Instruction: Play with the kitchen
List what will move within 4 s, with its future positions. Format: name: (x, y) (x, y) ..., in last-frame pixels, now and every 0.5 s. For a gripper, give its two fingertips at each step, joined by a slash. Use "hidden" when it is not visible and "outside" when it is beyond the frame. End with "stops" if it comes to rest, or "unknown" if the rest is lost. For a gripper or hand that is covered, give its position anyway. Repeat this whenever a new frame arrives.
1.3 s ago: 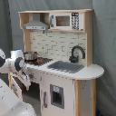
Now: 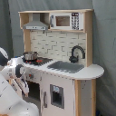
white toy oven door: (16, 89) (16, 89) (15, 90) (14, 90) hidden hidden hidden hidden hidden
gripper: (24, 92)/(27, 95) (24, 93)/(25, 95) (24, 94)/(24, 94) (19, 95)/(19, 95) (14, 95)/(14, 95) (9, 96)/(9, 96) (9, 96)/(9, 96) (10, 92)/(8, 98) (11, 90)/(8, 95)

